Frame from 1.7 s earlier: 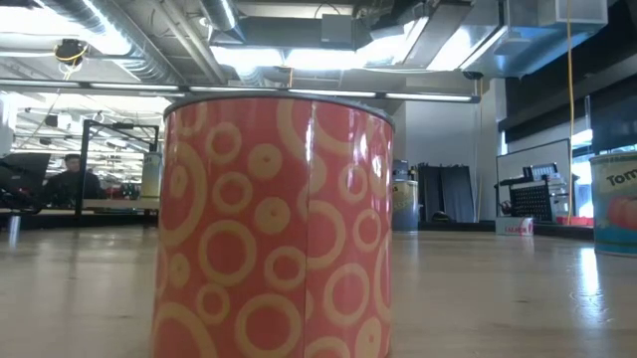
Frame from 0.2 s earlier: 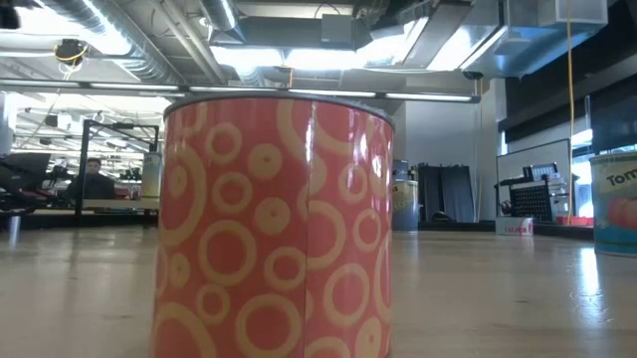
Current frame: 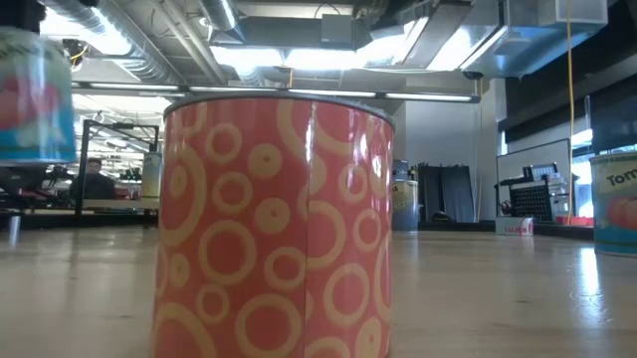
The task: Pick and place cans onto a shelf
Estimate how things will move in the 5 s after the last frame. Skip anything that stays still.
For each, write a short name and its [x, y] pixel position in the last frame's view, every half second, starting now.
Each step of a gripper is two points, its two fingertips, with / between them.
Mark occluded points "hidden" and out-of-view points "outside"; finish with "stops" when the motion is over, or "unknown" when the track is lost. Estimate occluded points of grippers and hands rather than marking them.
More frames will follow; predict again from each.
blue and green tomato can: [27, 96] [100, 129] [134, 145] [140, 159] [148, 169] [155, 171] [153, 169] [152, 167] [148, 168] [144, 169] [140, 170]
robot's left gripper: [16, 64]/[16, 64] [95, 97]/[95, 97] [130, 112]/[130, 112] [125, 122]/[125, 122] [135, 140]/[135, 140] [135, 144]/[135, 144] [134, 144]/[134, 144] [137, 131]/[137, 131] [125, 131]/[125, 131] [125, 135]/[125, 135] [125, 140]/[125, 140]

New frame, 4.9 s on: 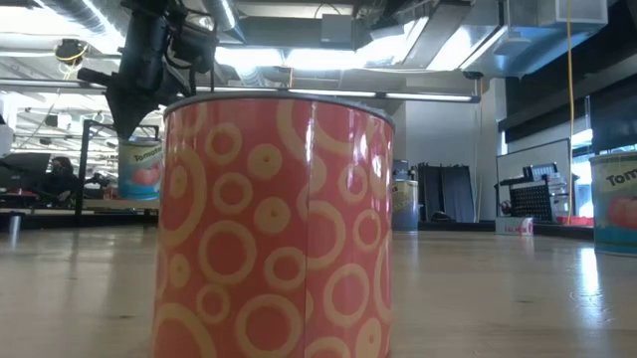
robot's left gripper: [125, 140]/[125, 140] [124, 139]/[126, 140] [128, 133]/[131, 134] [151, 114]/[151, 114] [124, 133]/[124, 133] [132, 136]/[132, 136] [135, 137]/[135, 137] [139, 150]/[139, 150] [137, 152]/[137, 152] [168, 110]/[168, 110] [196, 17]/[196, 17]
robot's right gripper: [386, 18]/[386, 18] [386, 18]/[386, 18] [386, 18]/[386, 18] [386, 18]/[386, 18] [386, 18]/[386, 18] [386, 18]/[386, 18] [386, 18]/[386, 18] [386, 18]/[386, 18] [386, 18]/[386, 18] [394, 16]/[394, 17] [409, 36]/[409, 37]

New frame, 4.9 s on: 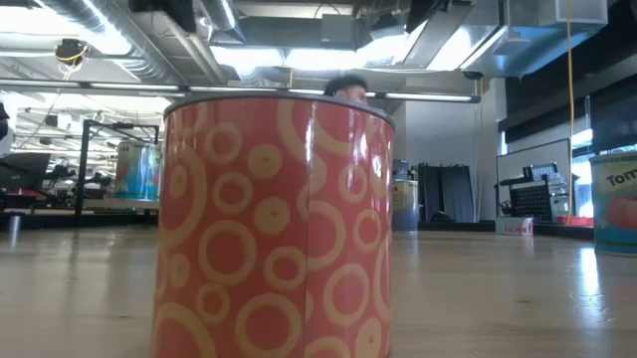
robot's left gripper: [194, 34]/[194, 34] outside outside outside stops
robot's right gripper: [408, 33]/[408, 33] [407, 51]/[411, 54] [390, 86]/[394, 90] [403, 127]/[403, 130] [400, 165]/[399, 166] [400, 178]/[398, 179] [398, 178]/[396, 179] [399, 178]/[398, 179] [398, 178]/[398, 179] [397, 179]/[398, 179] [400, 185]/[401, 186]

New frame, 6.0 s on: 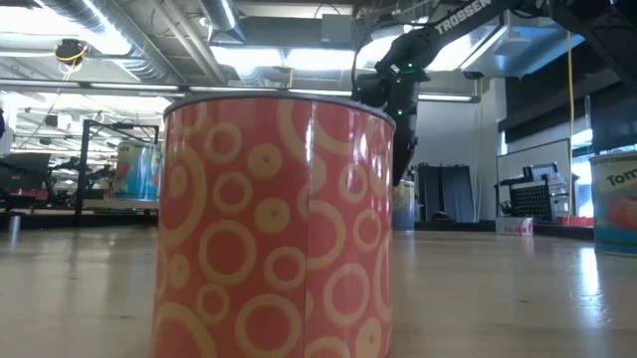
dark blue and yellow can: [396, 206] [392, 173] [387, 141] [374, 113] [358, 87] [313, 71] [248, 63] [221, 126] hidden hidden hidden
robot's right gripper: [396, 188]/[396, 188] [390, 165]/[390, 165] [390, 127]/[390, 127] [385, 88]/[385, 88] [364, 61]/[364, 61] [337, 8]/[337, 8] [269, 18]/[269, 18] [243, 108]/[243, 108] [256, 141]/[256, 141] [257, 147]/[257, 148] [252, 134]/[251, 136]

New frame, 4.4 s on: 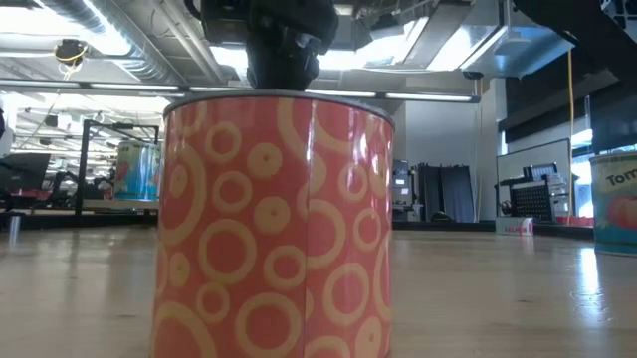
robot's left gripper: outside outside outside outside [219, 20]/[210, 15] [250, 83]/[242, 80] [267, 118]/[264, 117] [253, 144]/[250, 142] [241, 159]/[237, 158] [241, 161]/[241, 161] [270, 103]/[270, 103]
robot's right gripper: [257, 147]/[257, 148] [255, 141]/[255, 143] [266, 61]/[265, 65] outside outside outside stops

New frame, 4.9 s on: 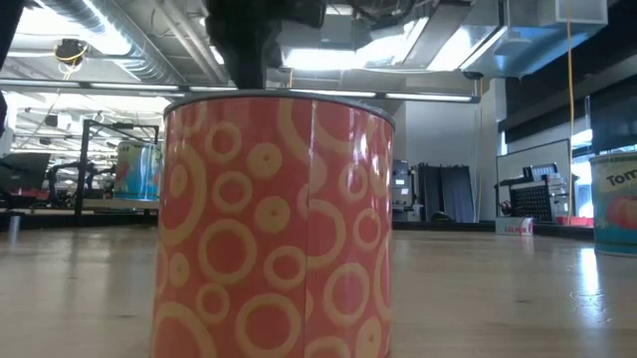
robot's left gripper: [260, 116]/[260, 116] [266, 64]/[266, 64] [256, 85]/[256, 85] [248, 115]/[248, 115] [242, 149]/[242, 149] [234, 152]/[234, 152] [233, 153]/[233, 153] [233, 153]/[236, 153] [250, 138]/[251, 138] [241, 156]/[241, 156] [230, 163]/[230, 163]

